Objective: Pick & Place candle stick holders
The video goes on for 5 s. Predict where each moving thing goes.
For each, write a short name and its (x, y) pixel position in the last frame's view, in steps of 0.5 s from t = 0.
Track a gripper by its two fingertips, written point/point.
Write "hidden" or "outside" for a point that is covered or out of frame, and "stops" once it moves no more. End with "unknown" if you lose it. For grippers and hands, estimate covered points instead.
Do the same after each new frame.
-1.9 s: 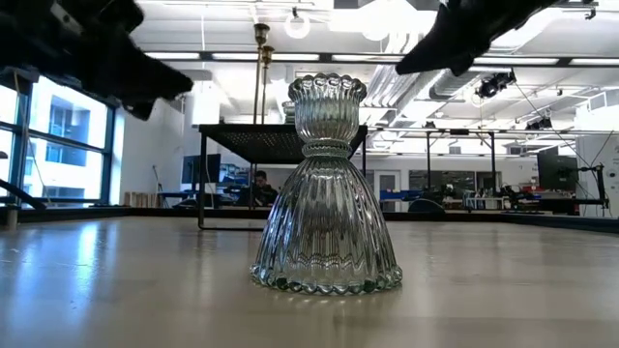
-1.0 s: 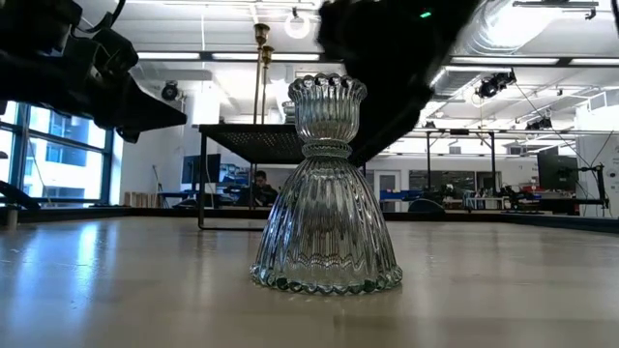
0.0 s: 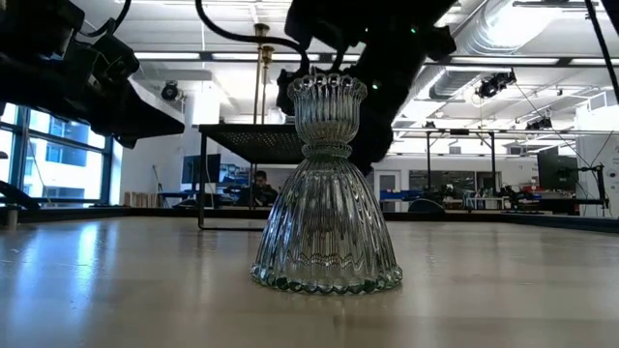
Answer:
small pink candle holder: hidden hidden (298, 172) (317, 95) hidden hidden hidden hidden hidden hidden hidden
robot's right gripper: (298, 222)/(308, 216) (298, 231)/(306, 225) (299, 183)/(305, 189) (314, 51)/(329, 69) (329, 116)/(347, 120) (322, 133)/(341, 138) (320, 135)/(338, 138) (318, 140)/(336, 143) (318, 140)/(337, 142) (314, 137)/(333, 138) (317, 103)/(335, 105)

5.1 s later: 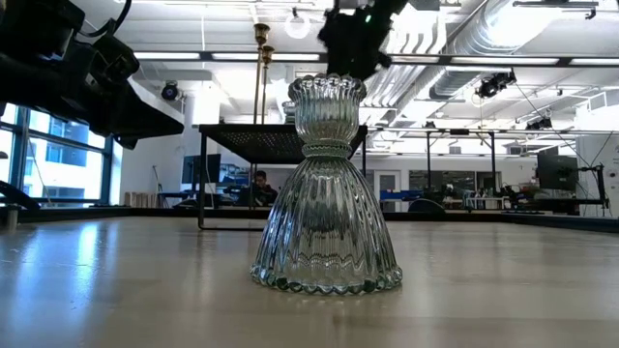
robot's left gripper: (178, 136)/(178, 136) (174, 131)/(174, 131) (172, 130)/(172, 130) (146, 92)/(145, 92) (84, 77)/(84, 77) outside outside outside outside outside outside
robot's right gripper: (324, 90)/(341, 93) (365, 56)/(366, 57) (369, 44)/(369, 44) (370, 49)/(370, 49) (371, 51)/(371, 52) (371, 50)/(371, 50) (372, 45)/(372, 45) (371, 53)/(371, 53) (372, 53)/(372, 53) (377, 41)/(377, 41) (380, 35)/(380, 35)

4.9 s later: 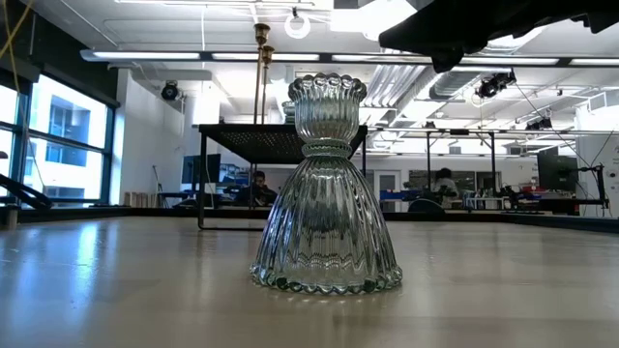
dark patterned round candle jar: hidden (211, 173) (261, 216) (248, 219) stops
robot's left gripper: outside (210, 186)/(212, 179) (259, 223)/(276, 226) (264, 189)/(277, 182) (210, 94)/(193, 88) (161, 60)/(158, 58) (173, 93)/(173, 93) (199, 113)/(199, 113) (197, 122)/(197, 122) stops
robot's right gripper: (379, 38)/(379, 38) (380, 31)/(380, 31) (379, 26)/(379, 27) (380, 27)/(380, 27) (385, 30)/(385, 30) (381, 44)/(381, 44) (388, 48)/(388, 48) (378, 85)/(383, 95) (307, 103)/(327, 119) (249, 132)/(278, 148) (243, 120)/(274, 143)

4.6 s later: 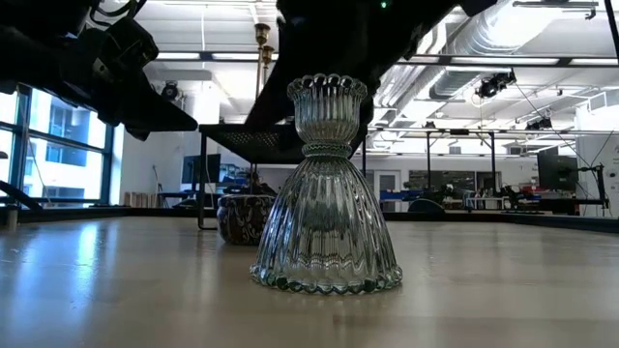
dark patterned round candle jar: (248, 219) (248, 219) (248, 219) (248, 219) (248, 219) (247, 220) (250, 210) (280, 159) (310, 108) hidden hidden
robot's right gripper: (248, 128)/(276, 146) (245, 129)/(278, 149) (236, 154)/(274, 165) (228, 185)/(260, 188) (231, 205)/(259, 205) (235, 217)/(258, 213) (236, 218)/(255, 216) (229, 147)/(247, 164) (288, 36)/(302, 70) (320, 98)/(339, 108) (318, 113)/(338, 121)

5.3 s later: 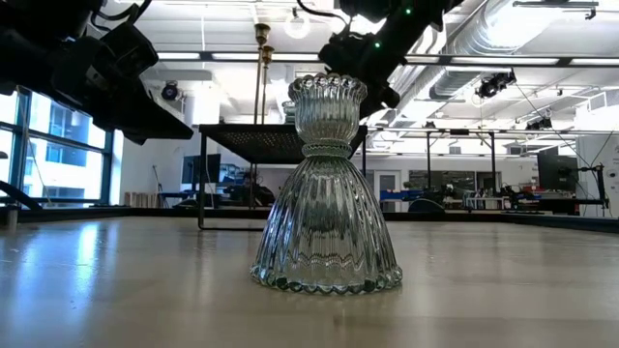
robot's right gripper: (320, 118)/(340, 126) (321, 123)/(341, 131) (319, 124)/(339, 132) (320, 125)/(340, 132) (319, 123)/(342, 130) (329, 53)/(347, 69) (350, 19)/(351, 25) (363, 1)/(363, 1) outside/(346, 10) (320, 50)/(313, 97) (314, 114)/(308, 134)

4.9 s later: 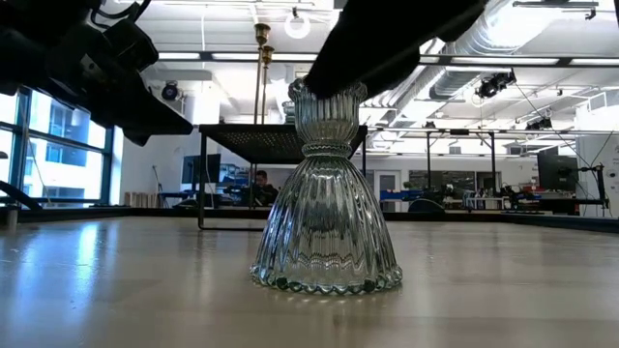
clear ribbed glass candlestick holder: (327, 188) (311, 150) (294, 113) (282, 86) (285, 98) (288, 109) stops
robot's right gripper: (313, 95)/(307, 123) (290, 31)/(291, 64) outside (273, 62)/(283, 68) (278, 79)/(288, 84) (276, 94)/(286, 98) (277, 98)/(288, 101) (279, 99)/(291, 103) (280, 99)/(292, 102) (282, 76)/(296, 79) (315, 19)/(317, 21)

